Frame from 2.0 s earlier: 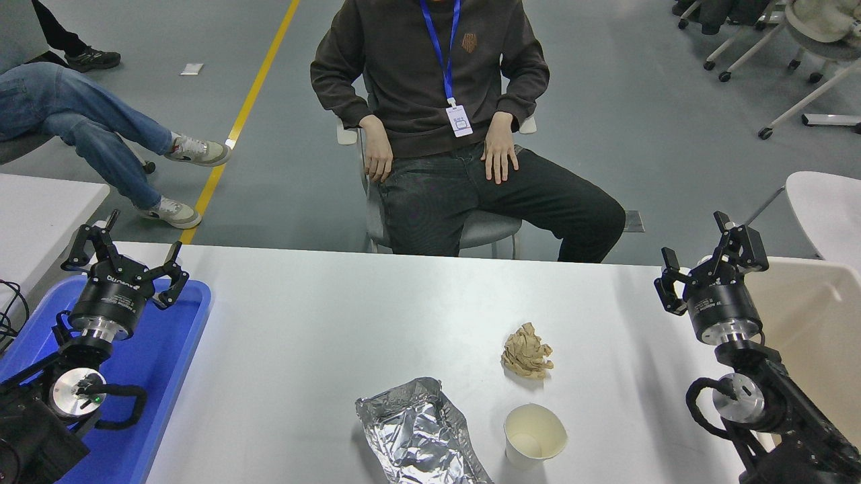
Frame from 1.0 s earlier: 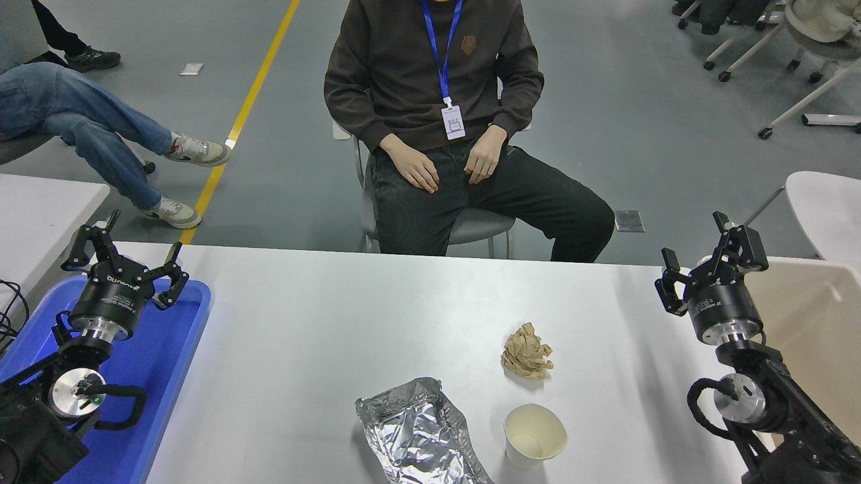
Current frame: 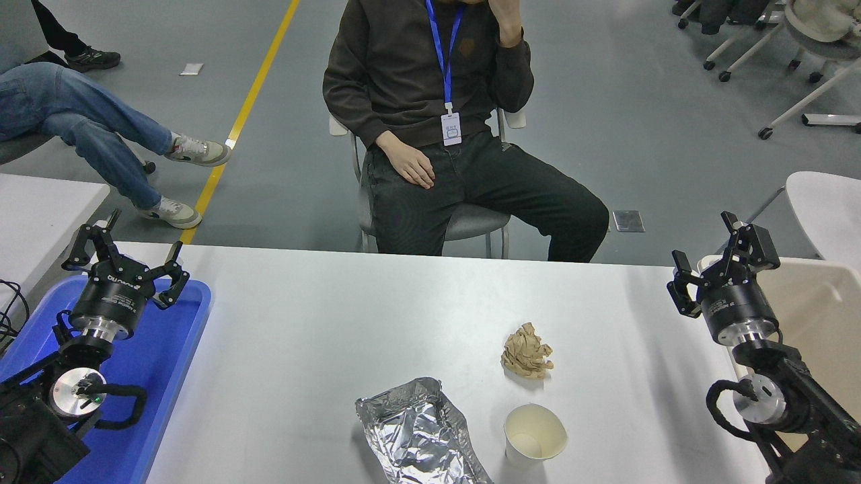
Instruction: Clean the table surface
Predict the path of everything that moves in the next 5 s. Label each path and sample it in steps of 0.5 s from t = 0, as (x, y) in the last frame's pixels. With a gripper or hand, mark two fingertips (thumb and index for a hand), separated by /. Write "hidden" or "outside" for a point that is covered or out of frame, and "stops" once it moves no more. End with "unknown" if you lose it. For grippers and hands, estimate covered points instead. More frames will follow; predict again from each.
white paper cup: (534, 437) (534, 437) (534, 437) (534, 437) (534, 437) (534, 437) (534, 437) (534, 437) (535, 440) (536, 427) (561, 379)
left hand: (432, 169)/(433, 184) (432, 169)/(433, 184) (432, 169)/(433, 184) (430, 169)/(432, 184) (430, 169)/(432, 184) (430, 169)/(431, 184) (428, 168)/(429, 183) (428, 168)/(429, 183) (427, 167)/(427, 182) (426, 150)/(437, 170) (430, 142)/(449, 166)
right hand: (490, 3)/(494, 0) (502, 5)/(503, 0) (495, 5)/(498, 0) (499, 9)/(490, 0) (520, 10)/(516, 0) outside (504, 15)/(507, 3) (492, 11)/(489, 4) (469, 11)/(459, 28) (425, 82)/(420, 112) (400, 124)/(399, 153)
robot's right gripper: (729, 211)/(682, 246) (724, 203)/(680, 244) (669, 218)/(647, 267) (600, 261)/(615, 300) (541, 315)/(578, 328) (533, 384)/(580, 375) (547, 435)/(598, 426) (535, 436)/(583, 429) (547, 440)/(548, 440) (547, 438)/(547, 438) (569, 378)/(569, 378)

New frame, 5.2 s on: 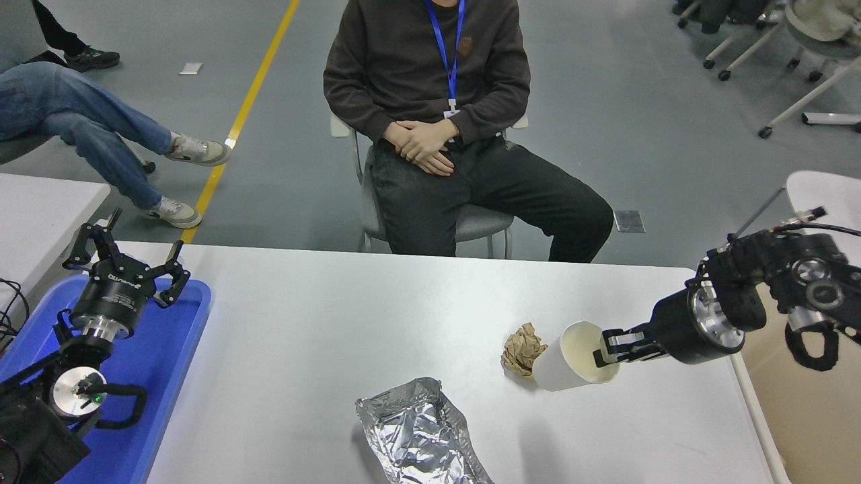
white paper cup: (576, 356) (637, 298) (723, 268) (812, 266) hidden (857, 356) (844, 358) (797, 392) hidden hidden hidden
left hand: (433, 142)/(453, 168) (444, 155)/(465, 181) (447, 158)/(467, 184) (444, 157)/(464, 183) (437, 154)/(458, 182) (429, 151)/(449, 179) (425, 149)/(445, 177) (427, 150)/(448, 177) (426, 143)/(451, 174) (425, 137)/(451, 172) (427, 143)/(451, 177)
right hand: (398, 124)/(396, 151) (412, 137)/(409, 166) (414, 140)/(411, 170) (411, 140)/(408, 169) (406, 138)/(403, 167) (399, 135)/(396, 164) (396, 133)/(391, 161) (398, 135)/(394, 163) stops
robot's right gripper: (593, 357)/(593, 357) (655, 291)/(655, 291) (743, 274)/(743, 274) (847, 269)/(847, 269) outside outside outside (831, 354)/outside (835, 351)/outside (855, 345)/outside outside

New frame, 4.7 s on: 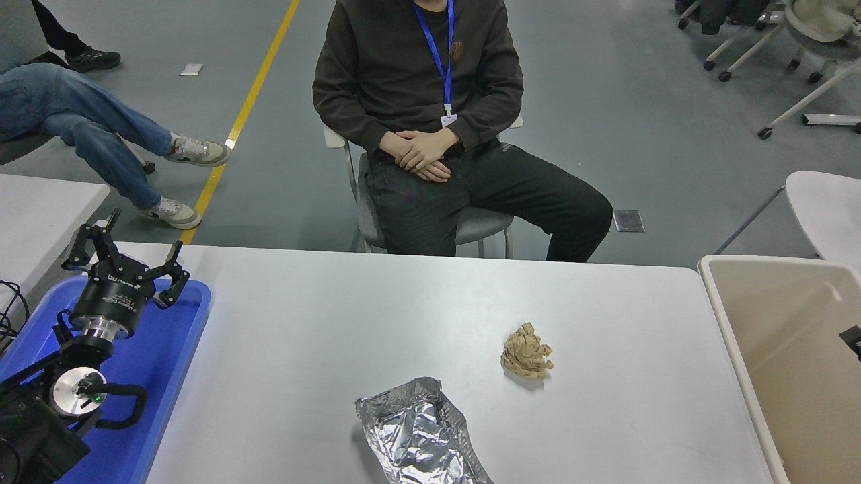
left hand: (425, 137)/(451, 173) (429, 148)/(451, 180) (421, 142)/(434, 164) (424, 149)/(437, 175) (424, 145)/(435, 169) (352, 141)/(331, 152) (349, 139)/(327, 148) (355, 152)/(331, 162) (358, 136)/(334, 139) (359, 129)/(335, 129) (359, 129)/(335, 129)
right hand: (398, 134)/(396, 163) (405, 140)/(401, 169) (407, 136)/(402, 160) (412, 157)/(405, 175) (413, 152)/(406, 172) (516, 143)/(533, 148) (513, 119)/(528, 127) (514, 141)/(541, 150) (512, 132)/(536, 136) stops
robot's right gripper: (858, 337)/outside outside outside/(860, 297) (841, 200)/(798, 246) (794, 193)/(740, 231) (748, 224)/(698, 256) (705, 234)/(664, 269) (665, 227)/(638, 272) (582, 254)/(580, 294) (486, 321)/(499, 351) (440, 373)/(475, 385)

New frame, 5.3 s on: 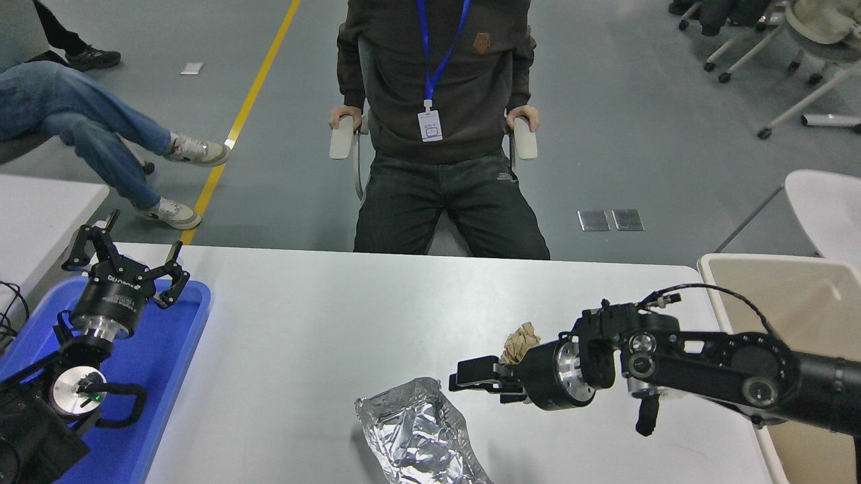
crumpled aluminum foil tray: (422, 438) (422, 438) (423, 438) (421, 439) (413, 441) (408, 436) (401, 415) (401, 379) (425, 340) (460, 319) (517, 305)
robot's right gripper: (448, 382)/(493, 395) (406, 431)/(461, 439) (416, 443)/(470, 438) (439, 441)/(450, 439) (443, 436)/(443, 436) (442, 428)/(442, 428) (432, 405)/(432, 405) (433, 353)/(433, 353) (454, 316)/(454, 316) (494, 297)/(494, 297) (548, 286)/(548, 286)

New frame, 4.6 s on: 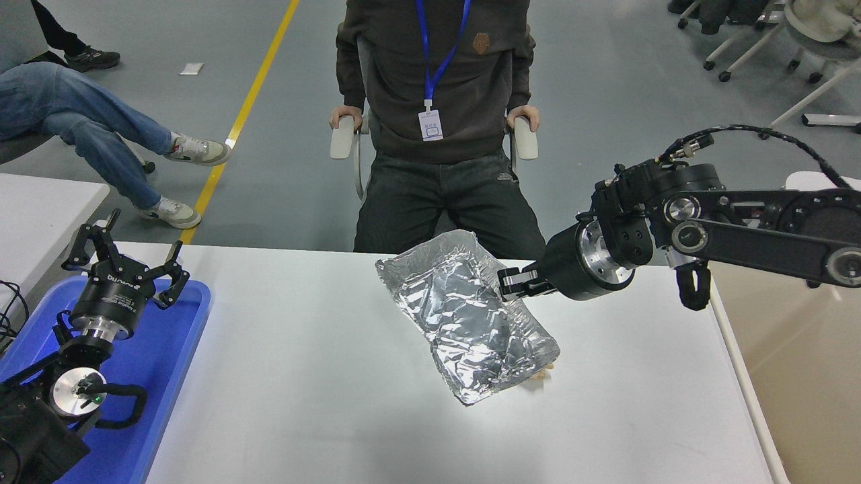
crumpled aluminum foil tray: (467, 316) (529, 302) (626, 284) (720, 284) (805, 279) (846, 291) (853, 326) (849, 351) (845, 365) (839, 364) (837, 364)
robot's right gripper: (502, 294)/(502, 294) (563, 284)/(563, 284) (662, 274)/(662, 274) (756, 284)/(756, 284) (841, 285)/(841, 285) outside outside outside outside outside outside

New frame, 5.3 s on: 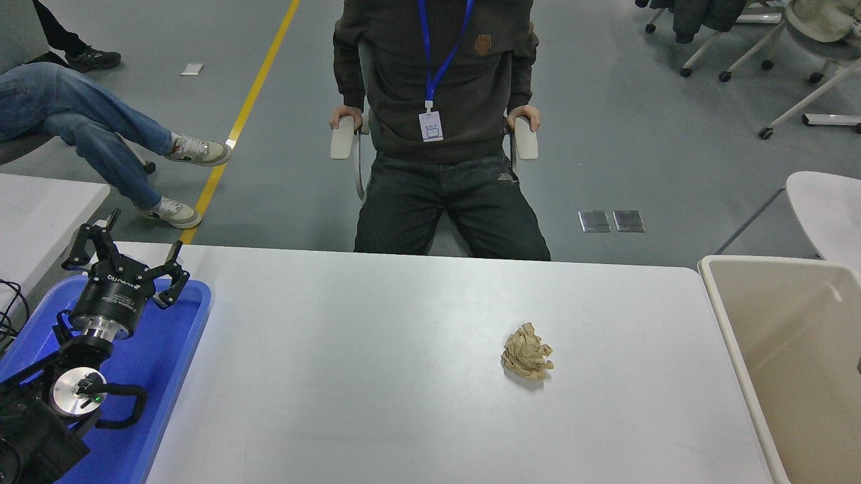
left hand: (359, 129)/(335, 129) (359, 129)/(335, 129) (359, 129)/(335, 129) (359, 129)/(335, 129) (359, 129)/(335, 129) (358, 129)/(334, 129) (359, 130)/(334, 132) (360, 150)/(341, 163) (363, 154)/(352, 178) (363, 122)/(360, 153) (361, 83)/(363, 121)
right hand: (511, 128)/(534, 130) (511, 128)/(534, 130) (511, 128)/(534, 130) (511, 128)/(534, 130) (511, 128)/(534, 130) (511, 128)/(534, 130) (511, 129)/(534, 133) (509, 155)/(523, 168) (509, 164)/(521, 186) (509, 134)/(520, 165) (510, 101)/(513, 134)
robot's right gripper: outside outside outside outside outside outside/(833, 263) (820, 188)/(764, 231) (770, 199)/(709, 232) (746, 210)/(688, 237) (730, 214)/(675, 242) (683, 192)/(637, 231)

